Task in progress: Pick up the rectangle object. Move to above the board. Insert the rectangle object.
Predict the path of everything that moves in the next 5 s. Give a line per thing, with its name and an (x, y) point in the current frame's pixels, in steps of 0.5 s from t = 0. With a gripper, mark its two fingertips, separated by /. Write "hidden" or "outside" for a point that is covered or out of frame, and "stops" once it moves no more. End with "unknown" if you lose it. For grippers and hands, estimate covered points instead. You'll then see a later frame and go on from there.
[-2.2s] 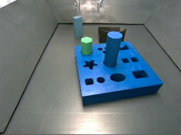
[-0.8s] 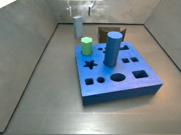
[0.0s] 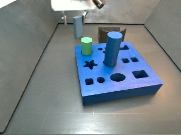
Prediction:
light blue rectangular block: (78, 27) (77, 27) (77, 27) (76, 27) (76, 27) (77, 26) (77, 19) (77, 12) (77, 5) (78, 0) (79, 2)
gripper: (83, 24)/(67, 25) (80, 26)/(66, 28) (81, 26)/(67, 29) (79, 29)/(73, 30) (79, 29)/(73, 31) (80, 29)/(74, 30) (79, 28)/(73, 29) (80, 16)/(74, 18) (81, 5)/(74, 6) (82, 2)/(74, 2) (85, 5)/(75, 5)

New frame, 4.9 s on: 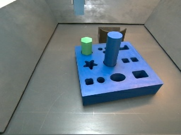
light blue rectangular block: (79, 1) (80, 5) (83, 9) (91, 9) (100, 5) (110, 1) (123, 4) (139, 11) (154, 18) (159, 18) (163, 19)
gripper: (84, 5)/(75, 5) (87, 9)/(76, 9) (93, 16)/(79, 15) (96, 15)/(81, 14) outside outside outside (145, 15)/(128, 15) (157, 25)/(141, 26) (161, 27)/(147, 28) (166, 26)/(150, 28)

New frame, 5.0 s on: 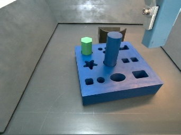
light blue rectangular block: (163, 19) (167, 19) (171, 18) (163, 38) (159, 45) (155, 51) (151, 57) (147, 60) (144, 65) (143, 69) (142, 72)
gripper: (166, 26)/(150, 28) (169, 25)/(153, 28) (173, 24)/(156, 27) (165, 45)/(151, 48) (161, 50)/(148, 53) (156, 58)/(144, 61) (155, 59)/(142, 62) (151, 61)/(139, 64) (145, 69)/(134, 72) (144, 75)/(132, 77) (144, 74)/(133, 77)

